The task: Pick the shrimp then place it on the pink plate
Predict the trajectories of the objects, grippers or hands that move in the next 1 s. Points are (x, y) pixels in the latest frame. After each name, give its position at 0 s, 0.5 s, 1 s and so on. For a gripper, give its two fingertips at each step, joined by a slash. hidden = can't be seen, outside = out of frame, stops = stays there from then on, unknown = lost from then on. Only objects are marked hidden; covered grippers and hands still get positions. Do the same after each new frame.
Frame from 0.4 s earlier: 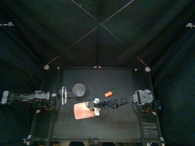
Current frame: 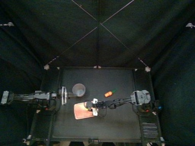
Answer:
right gripper: (88, 110)/(87, 108) (88, 112)/(87, 106) (93, 110)/(93, 104)

